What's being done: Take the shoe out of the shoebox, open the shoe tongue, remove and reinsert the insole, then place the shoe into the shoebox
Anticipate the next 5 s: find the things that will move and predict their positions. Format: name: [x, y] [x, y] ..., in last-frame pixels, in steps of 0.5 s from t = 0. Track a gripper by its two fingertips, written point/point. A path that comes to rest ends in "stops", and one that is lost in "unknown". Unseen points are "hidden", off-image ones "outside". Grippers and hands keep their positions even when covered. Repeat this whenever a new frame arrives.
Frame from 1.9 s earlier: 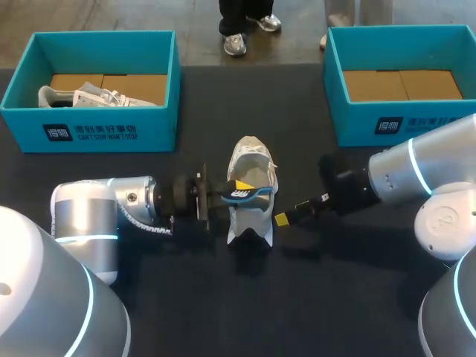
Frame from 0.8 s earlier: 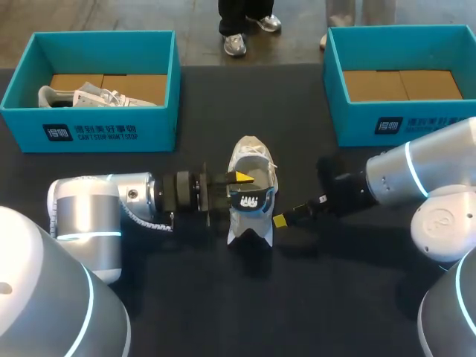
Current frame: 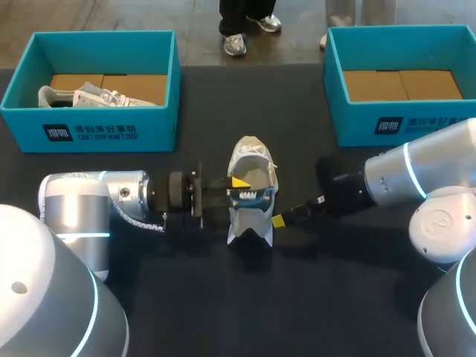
robot's left gripper: [250, 187]/[250, 196] [248, 193]/[248, 195] [251, 189]/[251, 192] [251, 185]/[251, 193] [254, 184]/[253, 199] [255, 192]/[255, 195] [256, 189]/[256, 192] [254, 190]/[254, 192] [254, 173]/[253, 204] [253, 178]/[252, 198] [254, 183]/[254, 194]

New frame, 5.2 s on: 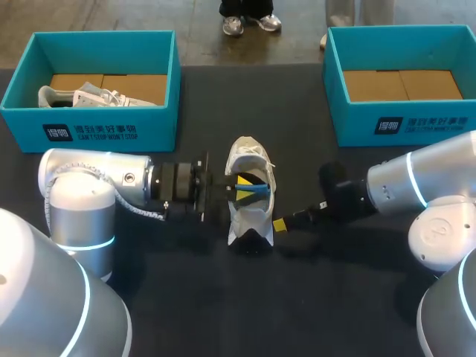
robot's left gripper: [254, 189]/[254, 191] [252, 188]/[252, 190] [252, 189]/[252, 191] [252, 186]/[249, 200] [250, 192]/[249, 198] [249, 194]/[249, 196] [254, 186]/[252, 194] [255, 182]/[251, 201] [251, 196]/[251, 198] [253, 191]/[252, 195] [256, 184]/[252, 199]

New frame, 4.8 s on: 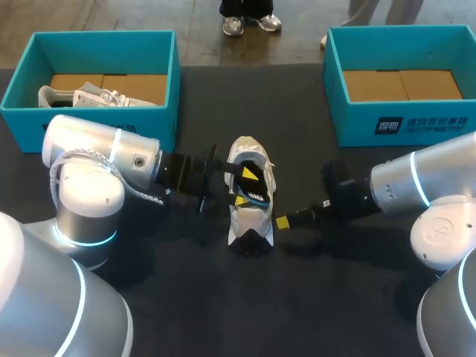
robot's left gripper: [256, 181]/[251, 198] [253, 198]/[252, 200] [252, 196]/[251, 198] [257, 183]/[251, 201] [253, 198]/[253, 201] [256, 196]/[255, 199] [255, 176]/[248, 203] [252, 172]/[245, 195] [247, 178]/[241, 196] [235, 191]/[235, 192] [238, 192]/[238, 193]

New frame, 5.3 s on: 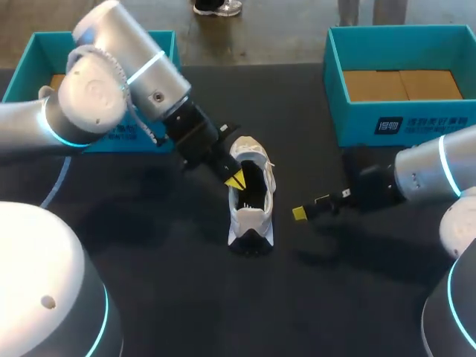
robot's left gripper: [243, 187]/[242, 187] [245, 185]/[245, 185] [246, 185]/[245, 185] [246, 185]/[246, 185] [255, 192]/[254, 192] [254, 202]/[254, 202] [253, 207]/[252, 207] [254, 211]/[253, 211] [251, 210]/[251, 210] [253, 220]/[253, 220] [255, 214]/[255, 215]
robot's right gripper: [295, 216]/[315, 206] [309, 196]/[329, 187] [319, 176]/[339, 168] [338, 172]/[357, 165] [347, 172]/[366, 164] [355, 169]/[373, 161] [360, 164]/[377, 157] stops

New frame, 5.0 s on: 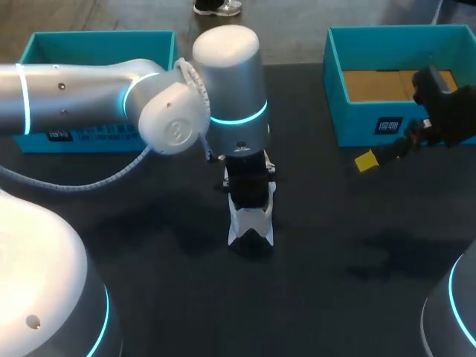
robot's left gripper: [255, 214]/[255, 215] [254, 222]/[254, 223] [251, 194]/[251, 194] [250, 182]/[241, 183] [265, 180]/[229, 184] [266, 173]/[228, 176] [263, 155]/[224, 159] [254, 143]/[230, 145] [250, 160]/[240, 161] [254, 166]/[240, 167] [259, 175]/[239, 180]

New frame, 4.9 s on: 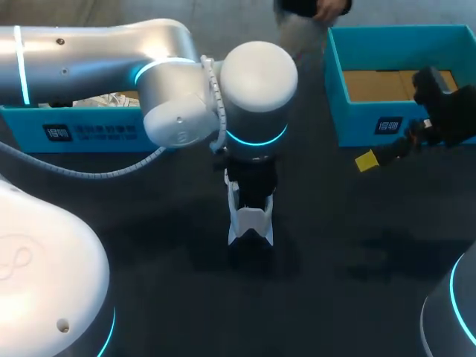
white sneaker: [251, 193] [251, 193] [251, 193] [251, 193] [251, 193] [251, 193] [251, 193] [251, 193] [252, 192] [249, 184] [242, 176]
robot's left gripper: [255, 176]/[238, 179] [264, 159]/[234, 182] [263, 157]/[234, 183] [246, 153]/[229, 186] [242, 177]/[239, 212] [250, 205]/[249, 228] [251, 215]/[251, 237] [251, 219]/[250, 241] [249, 232]/[249, 241] [250, 237]/[250, 243] [246, 215]/[246, 221]

